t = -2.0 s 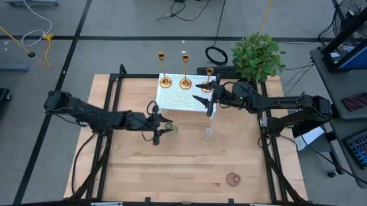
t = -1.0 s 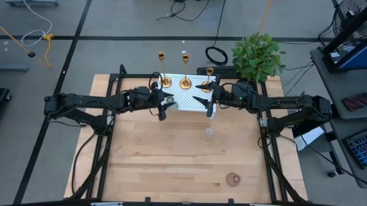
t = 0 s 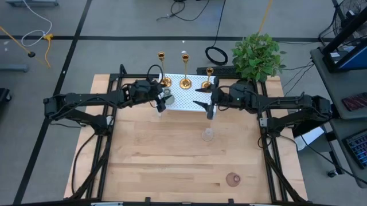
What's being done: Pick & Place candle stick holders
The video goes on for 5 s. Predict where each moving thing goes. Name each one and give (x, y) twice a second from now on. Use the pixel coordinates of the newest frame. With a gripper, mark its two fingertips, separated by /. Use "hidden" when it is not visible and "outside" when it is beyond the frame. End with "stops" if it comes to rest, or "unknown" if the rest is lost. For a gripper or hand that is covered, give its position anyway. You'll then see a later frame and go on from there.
clear glass candlestick holder: (208, 134) (208, 134) (208, 134) (208, 134) (208, 134) (208, 134) (208, 134) (208, 134) (202, 132) (189, 115) (185, 105)
robot's left gripper: (167, 86)/(171, 96) (165, 86)/(170, 95) (166, 87)/(170, 96) (163, 87)/(167, 97) (158, 88)/(162, 100) (158, 91)/(162, 104) stops
robot's right gripper: (193, 100)/(196, 90) (195, 116)/(196, 105) (199, 130)/(199, 118) (202, 135)/(202, 124) (207, 137)/(207, 127) (209, 137)/(209, 127) (206, 136)/(207, 127) (206, 134)/(206, 129) (200, 132)/(199, 127) (182, 119)/(181, 114) (184, 100)/(185, 95)

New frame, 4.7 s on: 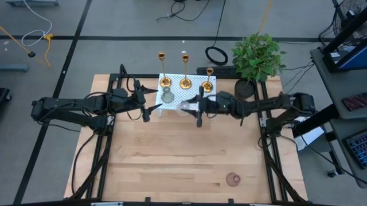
clear glass candlestick holder: (184, 108) (186, 102) (186, 100) stops
robot's right gripper: (181, 109)/(182, 102) (183, 100)/(185, 94) (183, 98)/(184, 93) (182, 97)/(184, 91) (182, 98)/(185, 90) (181, 94)/(184, 85) (189, 113)/(189, 102) (214, 142)/(209, 131) (230, 157)/(223, 148) (239, 166)/(230, 158) (243, 177)/(233, 170)

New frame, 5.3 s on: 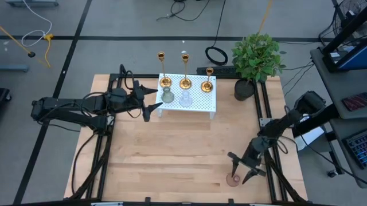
pink glass candlestick holder: (233, 180) (232, 179) (228, 175) (217, 160) (208, 135) (207, 116) (207, 104) (206, 100) stops
robot's right gripper: (242, 184)/(232, 177) (238, 188)/(228, 181) (232, 183)/(227, 179) (215, 165)/(212, 159) (203, 138)/(202, 133) (202, 102)/(204, 97) (201, 94)/(204, 89) (200, 95)/(203, 91) (199, 98)/(202, 92) (200, 95)/(203, 90) (201, 94)/(205, 88)

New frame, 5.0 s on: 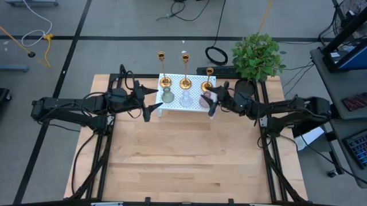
robot's left gripper: (158, 91)/(163, 103) (155, 90)/(158, 103) (139, 95)/(139, 95) (143, 103)/(143, 103) (142, 106)/(142, 106) (142, 107)/(142, 108) (144, 111)/(144, 112) (145, 114)/(145, 114) stops
robot's right gripper: (201, 94)/(205, 88) (206, 99)/(209, 89) (217, 108)/(217, 105) (221, 112)/(221, 112) (226, 117)/(226, 117) stops

